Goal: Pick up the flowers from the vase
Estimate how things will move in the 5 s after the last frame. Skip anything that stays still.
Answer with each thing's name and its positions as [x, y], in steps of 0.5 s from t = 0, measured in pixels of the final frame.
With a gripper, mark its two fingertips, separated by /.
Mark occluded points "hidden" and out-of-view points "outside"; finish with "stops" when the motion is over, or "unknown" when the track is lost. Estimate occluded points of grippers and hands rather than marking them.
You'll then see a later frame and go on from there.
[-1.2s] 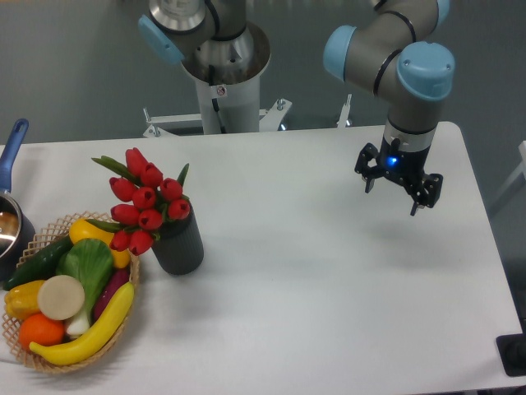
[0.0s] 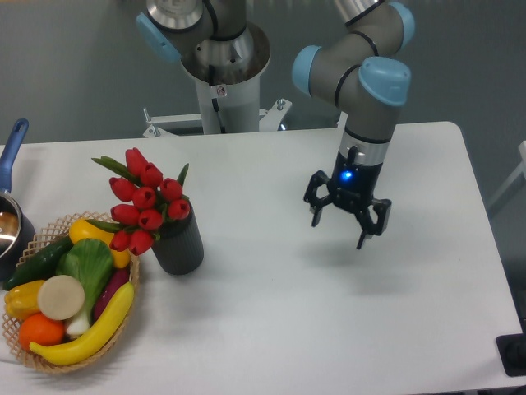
red tulip bouquet: [148, 204] [148, 204] [148, 204] [148, 204] [148, 204] [148, 204] [145, 205] [144, 197] [150, 179] [164, 164] [180, 150]
gripper: [358, 244]/[317, 225] [325, 258]/[283, 233] [270, 249]/[232, 216] [218, 230]/[185, 195] [183, 219]/[153, 182] [168, 233]/[141, 193] [152, 221]/[148, 215] [150, 211]/[146, 206] [154, 193]/[150, 187] [165, 179]/[160, 174] [184, 173]/[179, 167]

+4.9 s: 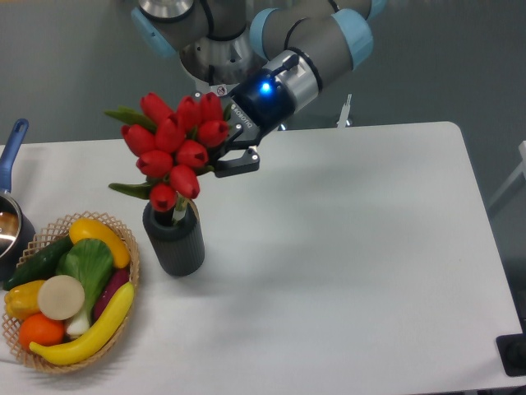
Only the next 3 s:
red tulip bouquet: [175, 153] [196, 140] [236, 154] [297, 243] [331, 261] [356, 259] [370, 256]
gripper: [175, 174]/[170, 169] [196, 165]/[190, 159] [234, 178]/[230, 175] [307, 265]/[303, 263] [350, 258]/[345, 256] [369, 243]/[364, 241] [390, 233]/[384, 231]

